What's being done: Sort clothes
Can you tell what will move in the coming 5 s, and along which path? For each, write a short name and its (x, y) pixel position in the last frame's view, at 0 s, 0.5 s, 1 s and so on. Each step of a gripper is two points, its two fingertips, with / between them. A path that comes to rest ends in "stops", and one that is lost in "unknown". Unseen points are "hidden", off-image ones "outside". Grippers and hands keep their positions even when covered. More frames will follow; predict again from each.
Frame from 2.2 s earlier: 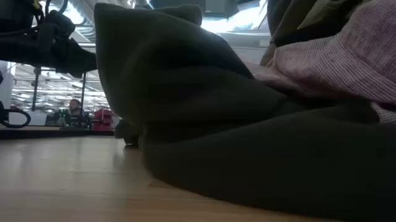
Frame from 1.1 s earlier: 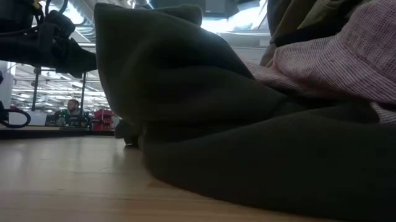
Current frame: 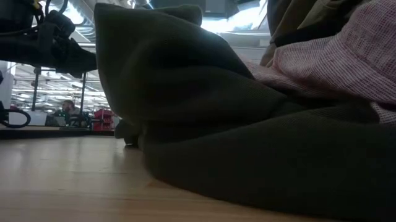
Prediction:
olive green sweatshirt: (238, 126) (238, 126) (238, 126) (238, 126) (238, 126) (238, 126) (238, 126) (239, 126) (242, 126) (246, 125) (250, 124)
khaki garment: (316, 23) (316, 23) (316, 23) (316, 23) (316, 23) (316, 23) (316, 23) (318, 24) (328, 26) (339, 28) (348, 30)
black garment: (325, 36) (325, 36) (325, 36) (325, 36) (325, 36) (325, 36) (325, 36) (325, 37) (327, 43) (330, 49) (333, 54)
pink checked shirt: (340, 67) (340, 67) (340, 67) (340, 67) (340, 67) (340, 67) (340, 67) (341, 67) (343, 70) (345, 72) (348, 75)
black robot gripper: (124, 64)/(120, 67) (121, 7)/(116, 11) outside outside outside outside outside outside outside outside (357, 35)/(381, 32)

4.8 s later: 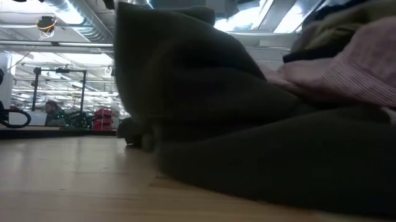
khaki garment: (345, 30) (353, 31) (337, 26) (335, 28) (334, 30) (333, 25) (332, 21) (331, 17) (316, 16) (285, 18) (252, 21)
black garment: (331, 52) (335, 57) (339, 44) (339, 46) (339, 47) (339, 45) (340, 44) (340, 42) (343, 39) (344, 37) (345, 36)
black robot gripper: (356, 34)/(381, 31) (359, 37)/(381, 34) (346, 18)/(356, 17) (333, 20)/(340, 19) (319, 22)/(325, 20) outside outside outside outside outside outside

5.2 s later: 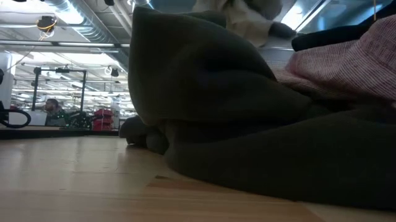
black garment: (345, 36) (345, 36) (345, 36) (345, 36) (345, 36) (345, 36) (345, 36) (345, 36) (345, 35) (337, 34) (315, 30)
black robot gripper: outside outside (220, 54)/(235, 57) (243, 17)/(247, 23) outside outside outside outside outside outside outside

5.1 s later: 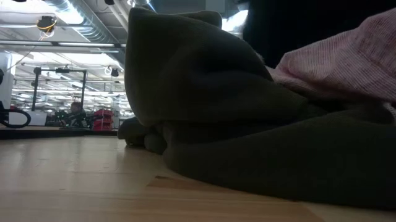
black garment: (312, 30) (273, 29) (271, 26) (254, 29) (261, 39) (285, 47) (285, 47) (285, 47) (282, 46) (271, 37) hidden
black robot gripper: outside outside outside (222, 18)/(226, 18) (226, 34)/(238, 32) (243, 44)/(259, 43) (273, 24)/(277, 31) (298, 37)/(305, 42) (298, 45)/(306, 46) (271, 19)/(274, 21) (247, 23)/(252, 24)

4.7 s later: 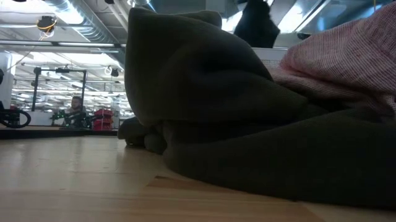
pink checked shirt: (342, 63) (342, 63) (342, 63) (342, 63) (342, 63) (343, 63) (344, 71) (345, 74) (333, 47) (317, 42) (286, 42)
black robot gripper: (252, 14)/(256, 15) (243, 32)/(249, 33) outside outside outside outside (368, 83)/(393, 81) (371, 83)/(381, 83) (377, 18)/(385, 17) outside outside

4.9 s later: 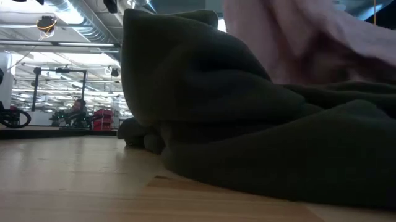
pink checked shirt: (300, 46) (232, 29) (243, 24) (222, 22) hidden hidden hidden hidden hidden hidden hidden
black robot gripper: outside outside outside (218, 9)/(222, 10) (219, 41)/(231, 42) (227, 28)/(239, 31) outside outside outside (385, 93)/(395, 91) outside

